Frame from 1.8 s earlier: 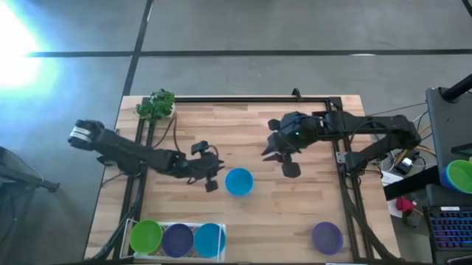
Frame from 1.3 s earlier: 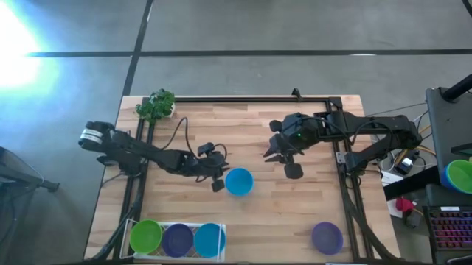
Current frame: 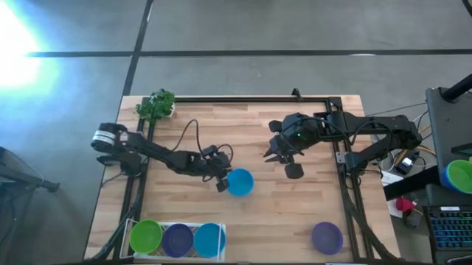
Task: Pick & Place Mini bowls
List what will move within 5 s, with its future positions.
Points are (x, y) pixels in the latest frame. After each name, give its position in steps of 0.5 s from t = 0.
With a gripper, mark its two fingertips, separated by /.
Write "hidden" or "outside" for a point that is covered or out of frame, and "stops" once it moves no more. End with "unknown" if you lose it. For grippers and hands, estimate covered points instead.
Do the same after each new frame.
blue mini bowl: (240, 182) (241, 186) (242, 186) (242, 185) (240, 186) (235, 188) (220, 190) (197, 202) (195, 227) (203, 238) (205, 240)
robot's left gripper: (230, 166)/(231, 169) (234, 168)/(235, 171) (233, 173)/(234, 176) (233, 174)/(234, 177) (233, 176)/(234, 178) (233, 177)/(233, 177) (222, 171)/(222, 171) (198, 186)/(198, 186) (201, 211)/(201, 211) (208, 224)/(208, 224) (212, 225)/(212, 225)

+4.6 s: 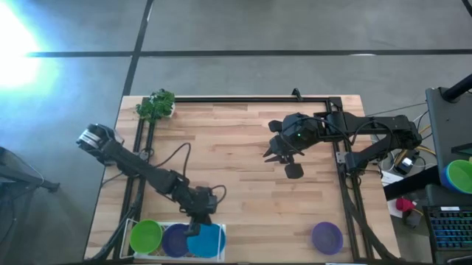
robot's left gripper: (210, 224)/(210, 224) (213, 224)/(213, 224) (215, 224)/(214, 226) (211, 223)/(209, 227) (209, 220)/(206, 225) (209, 224)/(209, 224) (210, 225)/(210, 225) (212, 211)/(212, 211) (212, 179)/(212, 179) (210, 174)/(210, 174) (210, 174)/(210, 174)
robot's right gripper: (265, 161)/(264, 158) (266, 162)/(264, 157) (265, 161)/(264, 158) (265, 161)/(264, 158) (265, 161)/(264, 157) (266, 161)/(264, 158) (266, 161)/(264, 158) (272, 165)/(271, 161) (289, 186)/(289, 183) (305, 198)/(307, 197) (319, 210)/(322, 210)

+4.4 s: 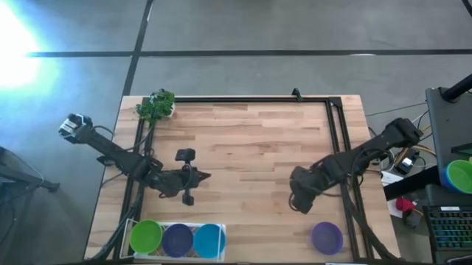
robot's right gripper: (302, 197)/(304, 195) (317, 208)/(319, 207) (319, 216)/(322, 216) (312, 232)/(314, 232) (311, 232)/(314, 232) (311, 232)/(314, 231) (315, 234)/(318, 233) stops

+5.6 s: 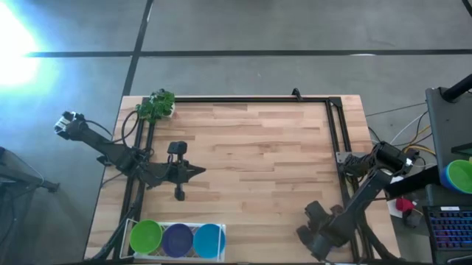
purple mini bowl: hidden hidden hidden hidden (265, 165) (264, 166) (264, 166) (261, 165) (258, 165) (253, 166) (247, 167)
robot's right gripper: (314, 225)/(317, 224) (304, 206)/(306, 205) (286, 182)/(288, 180) (262, 165)/(263, 163) (247, 157)/(248, 154) (266, 164)/(267, 162) (287, 166)/(288, 164) (272, 169)/(273, 167) (272, 168)/(273, 167) (273, 163)/(275, 162) (261, 163)/(263, 163)

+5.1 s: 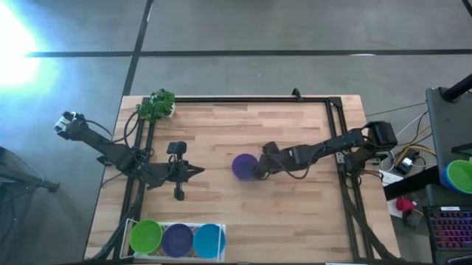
purple mini bowl: (246, 167) (246, 167) (240, 168) (235, 169) stops
robot's left gripper: (204, 169)/(204, 169) (204, 169)/(204, 169) (203, 169)/(203, 169) (203, 168)/(203, 168) (205, 162)/(205, 163) (207, 148)/(210, 153) (210, 147)/(214, 152) (215, 154)/(218, 157) (220, 160)/(223, 163) (225, 161)/(228, 164) (226, 163)/(229, 166)
robot's right gripper: (259, 163)/(261, 162) (262, 161)/(264, 160) (256, 163)/(257, 163) (249, 162)/(250, 161) (249, 155)/(250, 153) (249, 154)/(250, 152) (249, 153)/(250, 151) stops

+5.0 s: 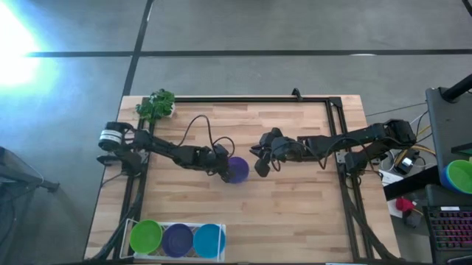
purple mini bowl: (235, 169) (233, 172) (232, 171) (219, 163) (207, 158) (196, 160) (185, 178) (175, 196) (175, 224) (176, 239) (176, 240)
robot's left gripper: (226, 163)/(229, 166) (227, 164)/(227, 164) (228, 162)/(228, 162) (215, 154)/(215, 154) (202, 147)/(202, 147) (192, 145)/(192, 145) (183, 154)/(183, 154) (180, 178)/(179, 178) (182, 209)/(182, 209) (185, 223)/(185, 223) (185, 227)/(185, 227)

